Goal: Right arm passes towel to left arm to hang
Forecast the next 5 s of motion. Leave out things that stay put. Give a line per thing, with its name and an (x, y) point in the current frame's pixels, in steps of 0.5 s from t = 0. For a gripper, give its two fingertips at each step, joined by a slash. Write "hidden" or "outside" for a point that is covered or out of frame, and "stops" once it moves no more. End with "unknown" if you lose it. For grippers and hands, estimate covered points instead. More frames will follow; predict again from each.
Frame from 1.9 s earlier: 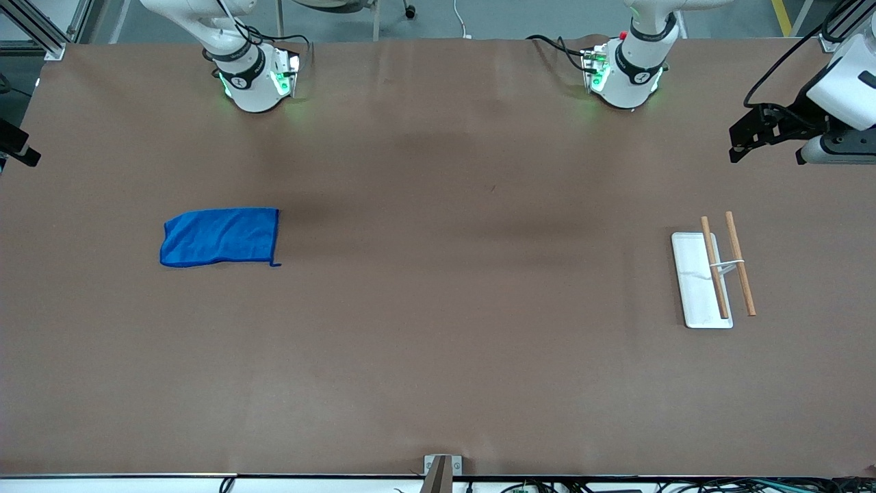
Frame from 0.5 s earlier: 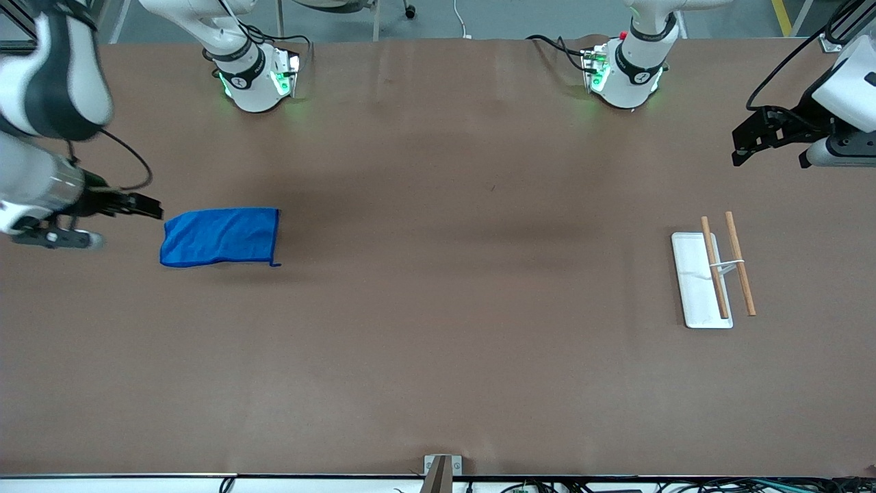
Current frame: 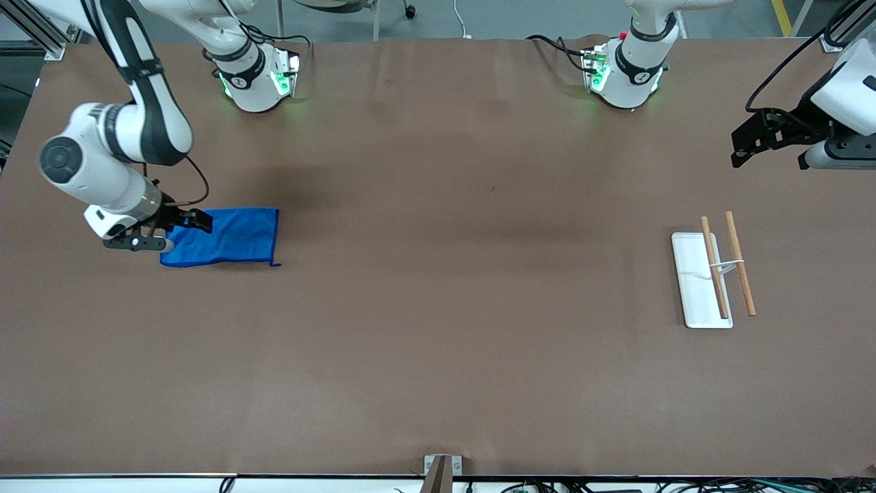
blue towel: (220, 236) (220, 236) (220, 236) (227, 236) (233, 237) (249, 241) (289, 254) (397, 240) (463, 208) (481, 196) (489, 190)
robot's left gripper: (735, 163)/(796, 165) (735, 164)/(796, 165) (735, 164)/(796, 166) (735, 164)/(796, 166) (735, 164)/(796, 166) (734, 164)/(795, 166) (716, 161)/(770, 166) (690, 186)/(712, 193) (644, 225)/(637, 232) (586, 241)/(567, 240) (540, 228)/(524, 222)
robot's right gripper: (171, 228)/(207, 229) (180, 236)/(213, 235) (190, 236)/(220, 235) (199, 238)/(219, 237) (210, 233)/(212, 233) (218, 233)/(221, 233) (275, 251)/(278, 251) (382, 236)/(384, 236) (450, 207)/(452, 206) (477, 187)/(477, 187) (479, 186)/(479, 186)

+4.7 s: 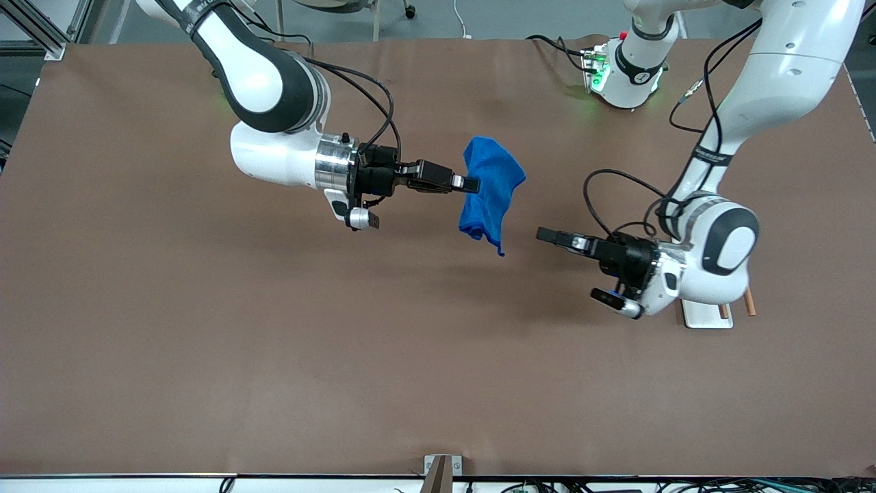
blue towel: (489, 190) (489, 190) (489, 190) (490, 191) (495, 194) (516, 226) (556, 254) (612, 265) (651, 272) (666, 271) (686, 274)
robot's left gripper: (559, 237)/(540, 233) (532, 226)/(516, 223) (506, 211)/(493, 210) (503, 207)/(493, 206) (502, 209)/(501, 209) (543, 228)/(543, 227) (586, 238)/(586, 237) (619, 253)/(620, 253) (672, 262)/(672, 261) (691, 262)/(692, 261) (707, 257)/(708, 256)
robot's right gripper: (479, 186)/(479, 185) (479, 186)/(479, 186) (480, 186)/(480, 185) (480, 186)/(480, 185) (480, 186)/(480, 185) (474, 192)/(476, 189) (394, 239)/(406, 228) (272, 268)/(300, 259) (165, 263)/(205, 266) (36, 196)/(82, 206) outside/(25, 157)

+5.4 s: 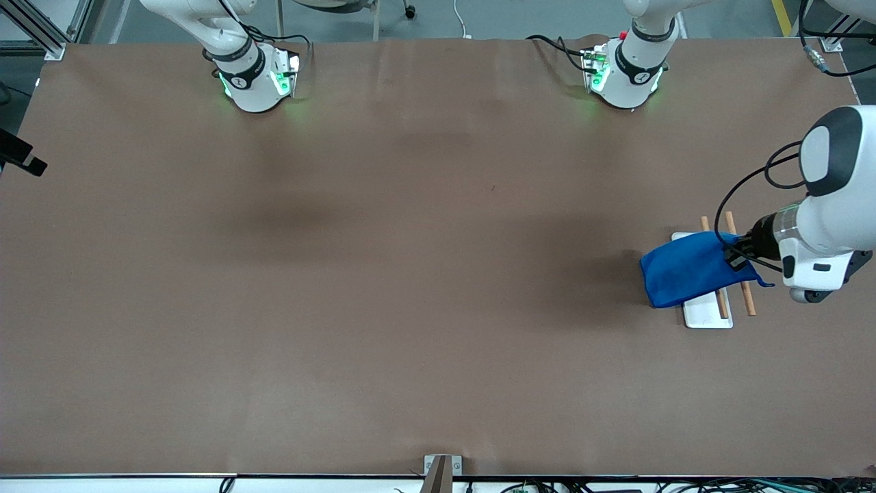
blue towel: (695, 268) (719, 266) (732, 265) (740, 264) (743, 264) (745, 264) (739, 265) (713, 267) stops
robot's left gripper: (726, 251)/(727, 251) (758, 248)/(759, 248) (781, 247)/(782, 246) (797, 249)/(798, 249) (794, 255)/(795, 254) (805, 256)/(806, 256) (797, 260)/(807, 256) (805, 275)/(844, 262) (803, 263)/(855, 250) (792, 218)/(855, 209) (769, 191)/(834, 187)

